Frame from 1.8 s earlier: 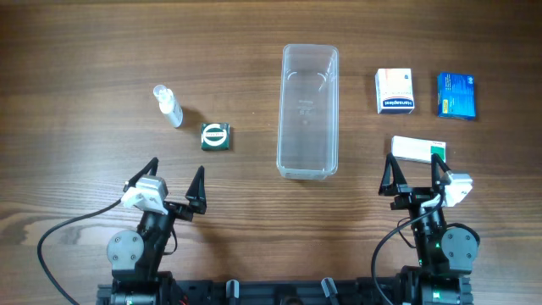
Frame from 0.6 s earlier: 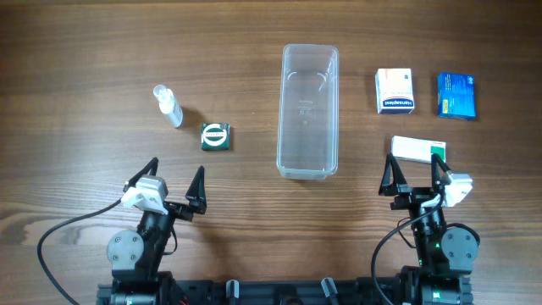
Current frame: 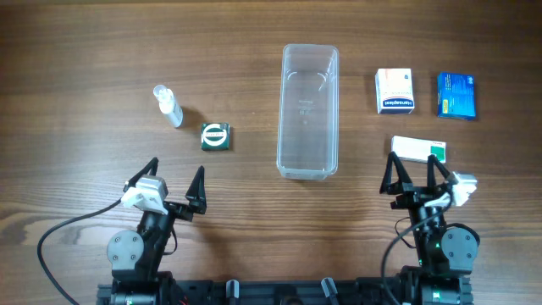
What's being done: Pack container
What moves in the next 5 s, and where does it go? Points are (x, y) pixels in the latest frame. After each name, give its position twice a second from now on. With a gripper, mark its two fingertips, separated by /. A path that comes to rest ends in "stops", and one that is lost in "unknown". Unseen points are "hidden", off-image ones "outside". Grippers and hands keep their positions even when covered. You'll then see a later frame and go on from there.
white and blue Hansaplast box: (395, 91) (395, 91) (395, 91) (395, 91) (394, 91) (394, 90) (393, 90) (392, 88) (389, 76) (386, 65) (328, 80)
robot's right gripper: (394, 154)/(428, 157) (397, 158)/(424, 144) (400, 64)/(443, 73) (389, 68)/(429, 72) (384, 94)/(421, 95) (373, 96)/(410, 94) (376, 93)/(414, 90) (374, 95)/(411, 93) (376, 96)/(406, 96) (378, 75)/(410, 76) (308, 83)/(343, 83)

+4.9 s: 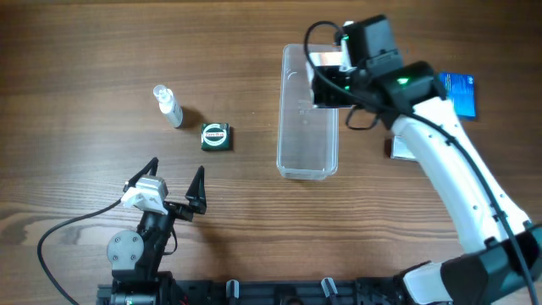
white and blue Hansaplast box: (330, 80) (319, 83) (308, 86) (307, 90) (305, 93) stops
robot's right gripper: (315, 84)/(351, 83) (297, 83)/(329, 85) (293, 86)/(324, 89) (295, 88)/(323, 91) (309, 110)/(309, 110) (308, 126)/(308, 126) (304, 126)/(305, 126) (300, 122)/(300, 122) (305, 103)/(311, 102) (445, 64)/(496, 70) (450, 89)/(493, 87)

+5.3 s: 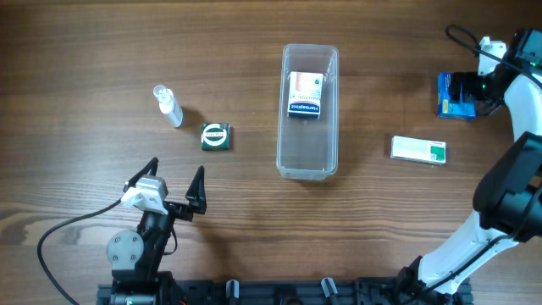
blue box: (456, 96) (456, 96) (456, 96) (456, 98) (409, 71) (336, 73) (310, 75) (309, 80) (307, 80) (306, 88) (306, 88)
robot's right gripper: (450, 91)/(490, 90) (442, 96)/(479, 95) (435, 98)/(471, 99) (441, 99)/(468, 101) (402, 66)/(434, 65) (311, 76)/(343, 76) (296, 77)/(325, 78) (294, 85)/(322, 86) (293, 83)/(321, 84) (291, 81)/(323, 83) (296, 83)/(325, 84)

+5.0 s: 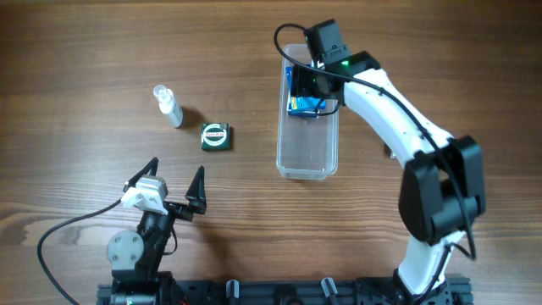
robot's right gripper: (296, 83)/(325, 84) (311, 105)/(311, 105) (305, 112)/(305, 112) (298, 105)/(299, 105) (299, 112)/(299, 112) (293, 108)/(293, 108) (314, 98)/(342, 95) (399, 132)/(437, 162) (412, 116)/(429, 157) (418, 139)/(427, 176) (415, 143)/(422, 178)

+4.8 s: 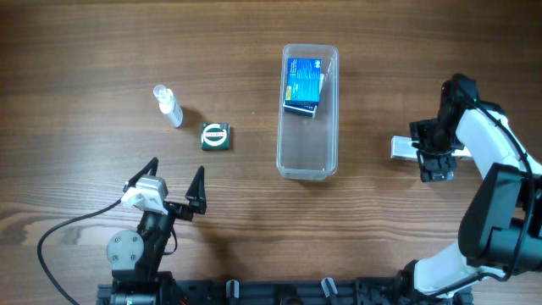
slim white and green box: (418, 150) (417, 153) (416, 155) (415, 157) (403, 137) (383, 104) (362, 70) (329, 64) (306, 64) stops
robot's right gripper: (415, 143)/(423, 178) (416, 139)/(423, 175) (421, 144)/(426, 174) (420, 150)/(422, 177) (421, 155)/(423, 175) (431, 141)/(435, 158) (378, 61)/(393, 77) (328, 61)/(350, 68) (317, 55)/(346, 61) (303, 79)/(340, 68) (303, 78)/(334, 61)

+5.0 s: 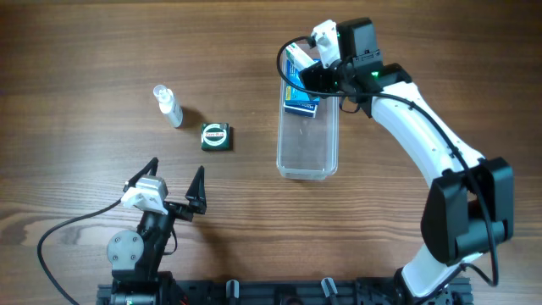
slim white and green box: (305, 64) (305, 64) (307, 64) (319, 68) (336, 68) (334, 77) (330, 85) (325, 101) (324, 107) stops
robot's right gripper: (303, 78)/(334, 61) (305, 83)/(328, 69) (312, 79)/(324, 72) (319, 72)/(328, 69) (341, 77)/(349, 77) (338, 84)/(346, 84) (335, 92)/(343, 93) (327, 93)/(341, 96) (321, 90)/(353, 95) (452, 64)/(486, 96) (482, 85)/(509, 123)

